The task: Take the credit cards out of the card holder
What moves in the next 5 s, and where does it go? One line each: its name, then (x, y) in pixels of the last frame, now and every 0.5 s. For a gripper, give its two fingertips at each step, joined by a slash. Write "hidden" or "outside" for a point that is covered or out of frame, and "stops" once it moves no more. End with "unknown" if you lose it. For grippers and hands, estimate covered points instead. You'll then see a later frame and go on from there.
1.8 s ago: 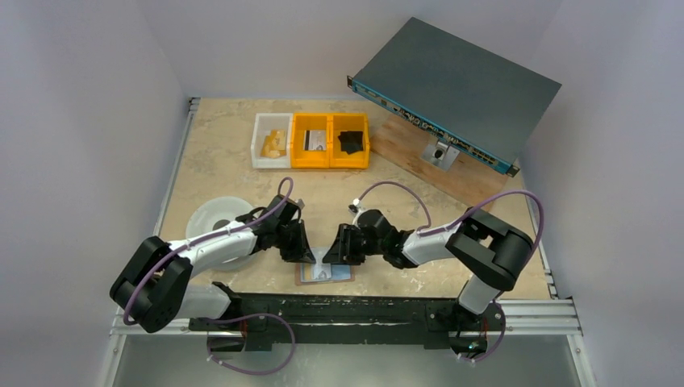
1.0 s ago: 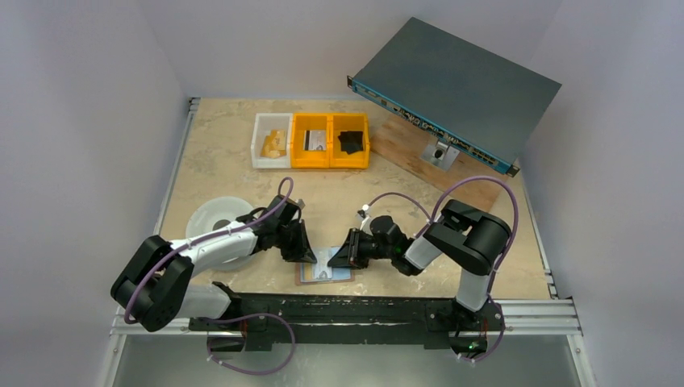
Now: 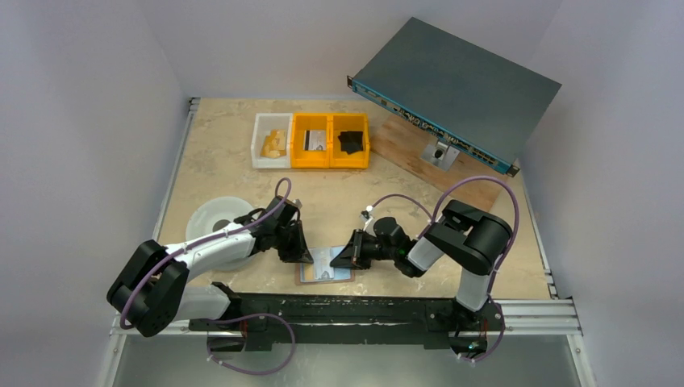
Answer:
silver credit card: (324, 264) (324, 264) (324, 264) (329, 263) (338, 262) (338, 249) (335, 233) (330, 227) (327, 224) (320, 198) (315, 144)
robot's left gripper: (310, 260)/(311, 259) (310, 260)/(311, 259) (311, 260)/(311, 260) (311, 260)/(311, 260) (311, 259)/(312, 259) (308, 250)/(318, 247) (310, 235)/(324, 229) (319, 232)/(328, 227) (328, 227)/(328, 227) (318, 195)/(319, 195) (310, 141)/(311, 141)
robot's right gripper: (331, 263)/(332, 263) (331, 262)/(333, 263) (331, 262)/(331, 262) (337, 261)/(338, 261) (345, 258)/(345, 259) (348, 253)/(349, 253) (342, 230)/(343, 231) (337, 224)/(337, 225) (336, 225)/(340, 228) (345, 211)/(363, 217) (362, 217)/(383, 221)

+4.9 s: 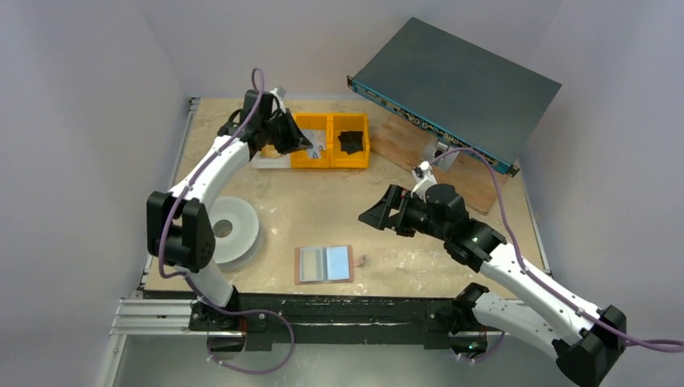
robot's left gripper: (311, 145)/(312, 145) (313, 135)/(313, 135) (305, 135)/(320, 128) (295, 144)/(317, 132) (283, 208)/(306, 200) (270, 240)/(295, 233) (270, 248)/(294, 238) (279, 255)/(297, 247) (299, 259)/(305, 256) (301, 263)/(304, 262) (304, 260)/(305, 260)
robot's right gripper: (360, 216)/(381, 221) (370, 220)/(392, 225) (373, 222)/(396, 227) (366, 223)/(390, 228) (334, 247)/(359, 245) (309, 258)/(328, 254) (307, 260)/(322, 257) (315, 259)/(318, 259) (316, 259)/(318, 259) (314, 260)/(318, 260) (319, 262)/(323, 262)

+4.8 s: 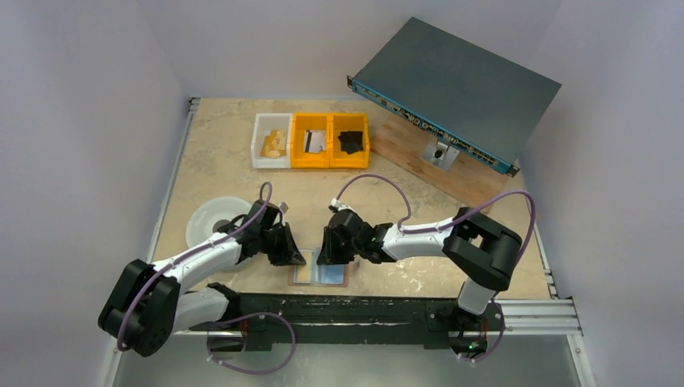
robot's left gripper: (303, 261)/(304, 261) (305, 260)/(306, 259) (308, 259)/(308, 259) (310, 259)/(310, 259) (310, 259)/(311, 258) (317, 259)/(318, 259) (337, 272)/(338, 271) (326, 257)/(327, 257) (304, 264)/(305, 263) stops
robot's right gripper: (318, 262)/(322, 262) (324, 262)/(326, 262) (321, 262)/(324, 262) (324, 262)/(327, 262) (328, 259)/(334, 259) (331, 244)/(339, 243) (338, 245)/(346, 245) (332, 253)/(337, 253) (332, 257)/(336, 257) (326, 259)/(332, 259) (318, 264)/(324, 263)

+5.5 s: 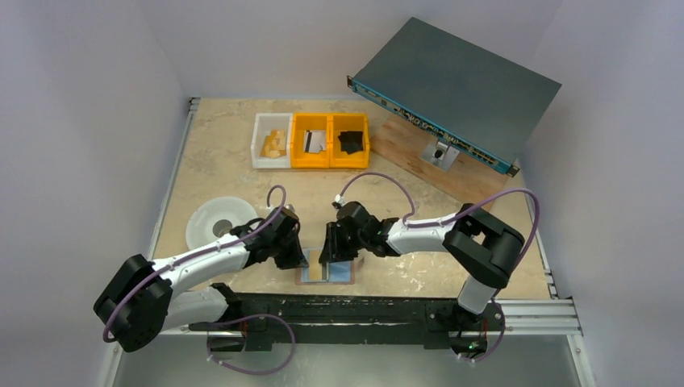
brown card holder with clear sleeves: (326, 266) (331, 265) (332, 265) (335, 266) (336, 266) (337, 266) (338, 266) stops
gold credit card with black stripe: (318, 266) (323, 265) (326, 265) (327, 265) stops
robot's right gripper: (319, 260)/(326, 260) (324, 258)/(330, 259) (329, 259)/(333, 260) (330, 259)/(334, 260) (332, 260)/(336, 261) (334, 260)/(337, 261) (337, 259)/(339, 260) (339, 258)/(340, 258) (345, 255)/(346, 255) (340, 256)/(343, 257) (338, 260)/(340, 261)

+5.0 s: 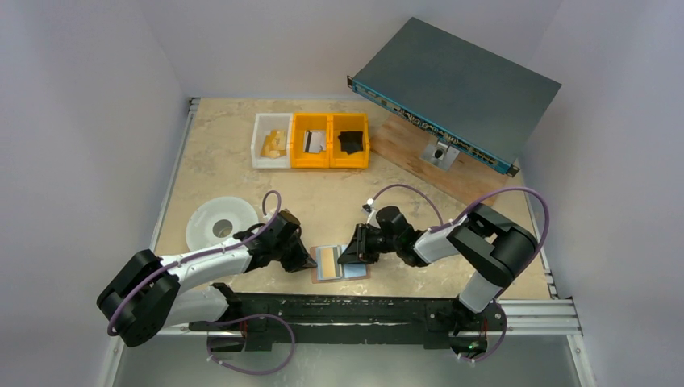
robot's left gripper: (313, 265)/(314, 264) (313, 264)/(314, 264) (308, 265)/(309, 264) (307, 260)/(311, 259) (328, 259)/(328, 259) stops
robot's right gripper: (338, 260)/(340, 261) (340, 260)/(341, 260) (345, 259)/(345, 260) (345, 259)/(346, 259) (344, 259)/(345, 259) (345, 259)/(345, 259) (349, 255)/(350, 256) (349, 254)/(353, 255) (344, 254)/(348, 255) stops

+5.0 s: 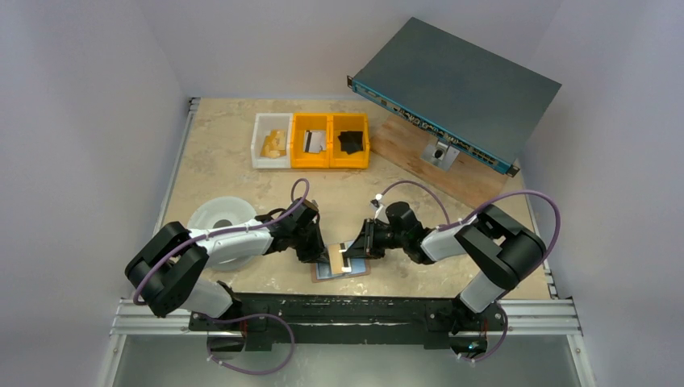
gold credit card with black stripe: (339, 259) (344, 258) (349, 251) (347, 238) (337, 227) (335, 224) (321, 185) (305, 143) (286, 136) (270, 140) (272, 142)
robot's left gripper: (328, 261)/(329, 260) (328, 261)/(329, 260) (326, 260)/(327, 260) (313, 248)/(326, 245) (322, 233)/(333, 228) (335, 227)/(336, 226) (319, 194)/(320, 194) (307, 145)/(308, 145) (274, 131)/(275, 131) (262, 140)/(263, 140) (260, 134)/(271, 131)
robot's right gripper: (343, 255)/(345, 256) (349, 253)/(350, 254) (359, 250)/(359, 250) (356, 237)/(357, 237) (343, 220)/(344, 221) (343, 219)/(347, 221) (356, 210)/(378, 215) (365, 222)/(390, 225) stops

